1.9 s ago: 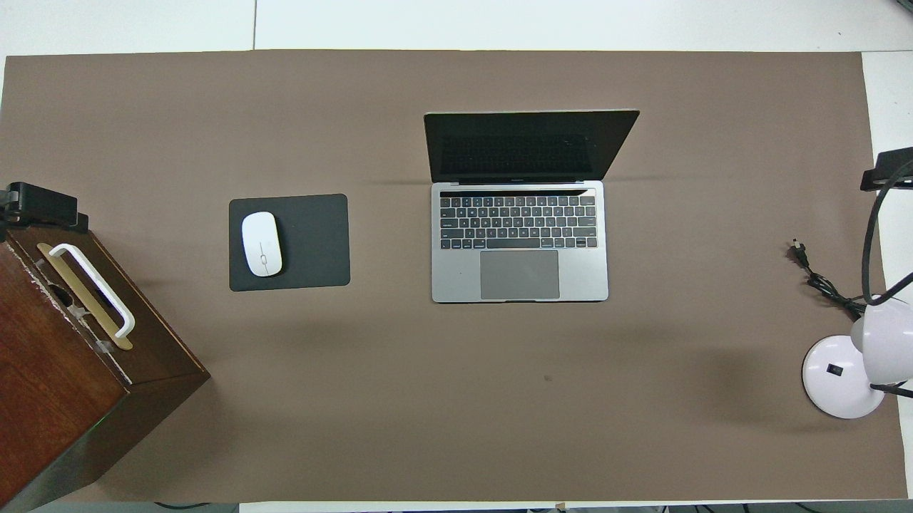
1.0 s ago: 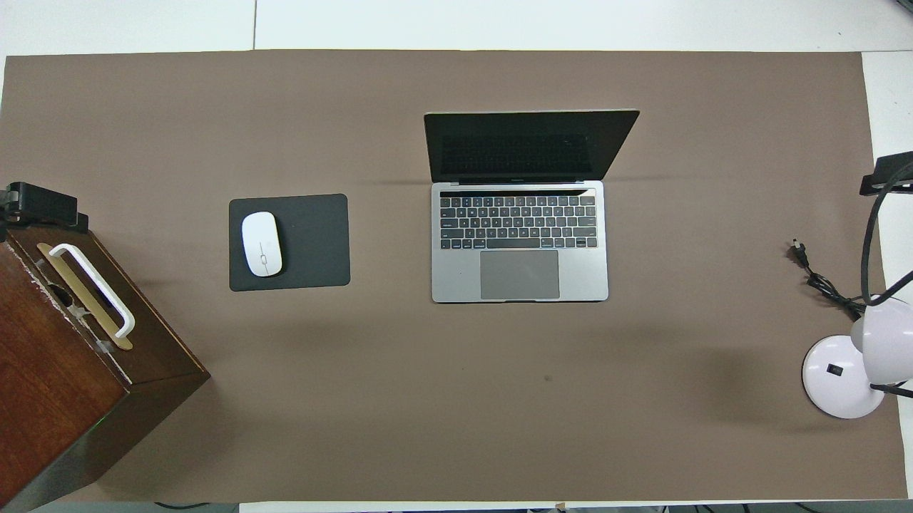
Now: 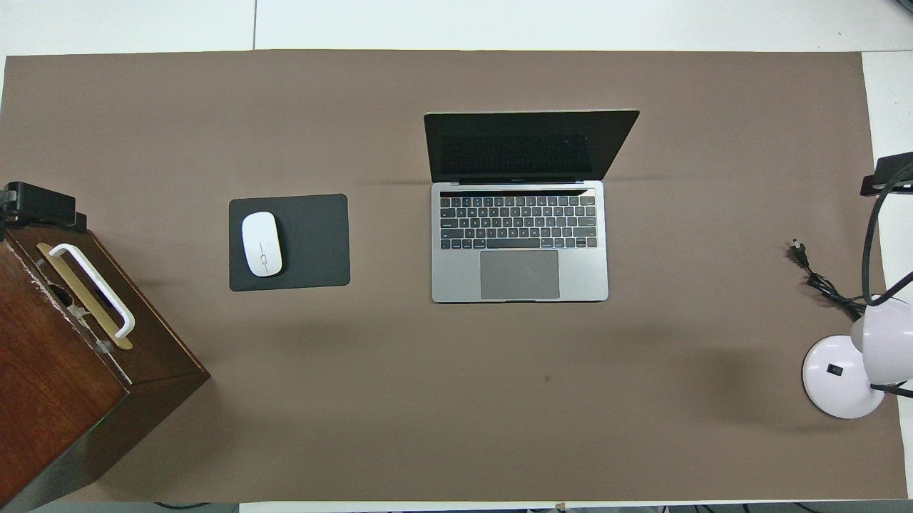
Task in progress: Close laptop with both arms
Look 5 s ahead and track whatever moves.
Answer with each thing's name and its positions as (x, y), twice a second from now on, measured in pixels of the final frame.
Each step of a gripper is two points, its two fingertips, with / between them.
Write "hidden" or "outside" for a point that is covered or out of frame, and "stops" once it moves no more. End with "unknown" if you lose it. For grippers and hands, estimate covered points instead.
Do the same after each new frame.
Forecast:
robot's left gripper: (67, 219)/outside (65, 218)/outside (47, 224)/(27, 227) (46, 217)/(45, 217) (116, 177)/(115, 177) (219, 160)/(218, 160) (301, 220)/(300, 220) (390, 258)/(389, 258) (424, 267)/(423, 267) (441, 272)/(441, 271) (443, 266)/(443, 265)
robot's right gripper: outside/(864, 185) outside/(864, 185) outside/(864, 185) outside/(865, 185) (910, 186)/(894, 182) (894, 132)/(894, 132) (875, 90)/(874, 90) (843, 53)/(842, 52) (785, 29)/(784, 29) (682, 34)/(681, 33) (610, 46)/(609, 46)

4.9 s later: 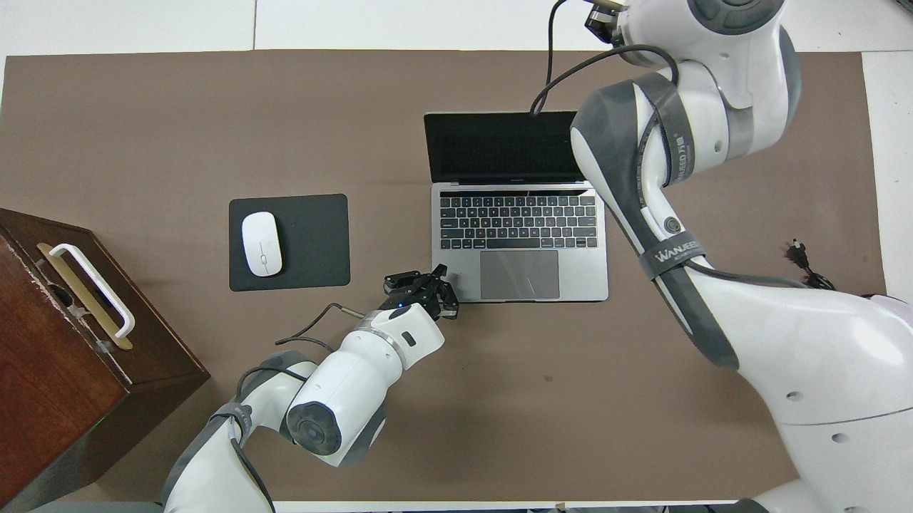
silver laptop: (524, 205) (524, 205) (524, 205) (524, 207) (524, 216) (523, 231) (522, 241) stops
robot's right gripper: (617, 44)/(617, 44) (607, 62)/(607, 62) (585, 85)/(585, 85) (569, 103)/(569, 103) (571, 136)/(571, 136) (582, 175)/(581, 175) (576, 196)/(576, 196) (571, 202)/(570, 202) (562, 208)/(562, 208) (561, 209)/(560, 209) (568, 194)/(568, 194)

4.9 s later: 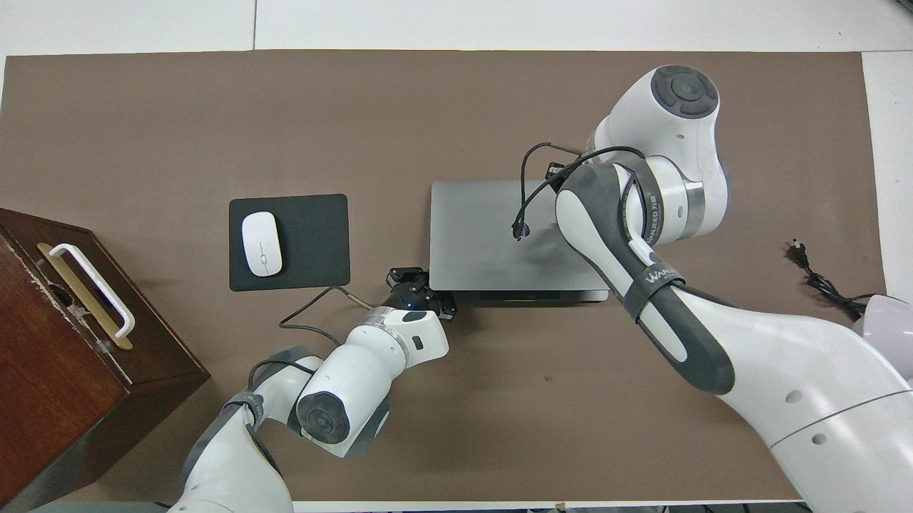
robot's left gripper: (441, 267)/(441, 266) (441, 267)/(441, 266) (435, 263)/(435, 262) (429, 269)/(428, 268) (397, 300)/(396, 299) (328, 296)/(328, 296) (285, 279)/(255, 272) (201, 252)/(135, 247) (117, 233)/(43, 235) (65, 215)/outside (87, 213)/(13, 219)
robot's right gripper: (564, 201)/(564, 201) (639, 139)/(638, 139) (770, 112)/(767, 112) (806, 126)/(751, 125) (861, 154)/(787, 151) (882, 183)/(806, 178) (894, 186)/(817, 181) (909, 188)/(832, 185) stops

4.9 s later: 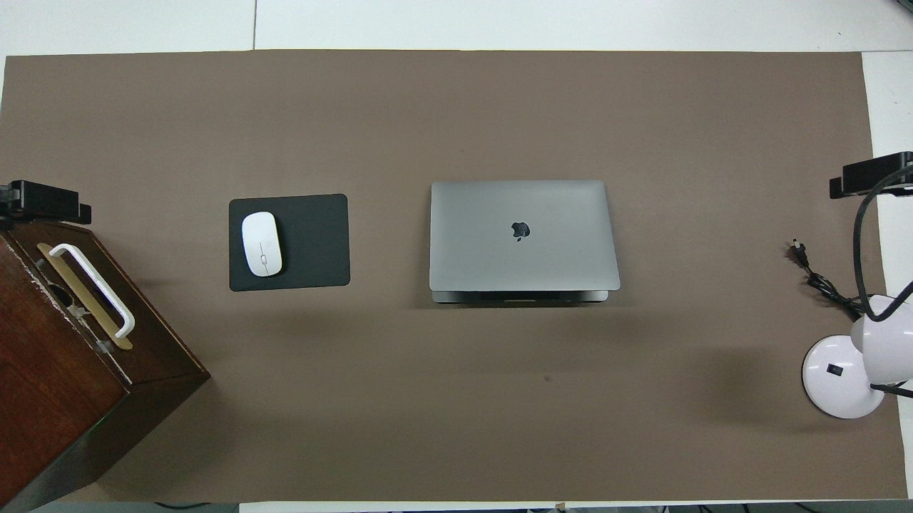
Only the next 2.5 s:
robot's right gripper: (909, 188)/(832, 187) (909, 189)/(834, 186) outside/(843, 202) outside/(857, 214) outside/(864, 216) unknown

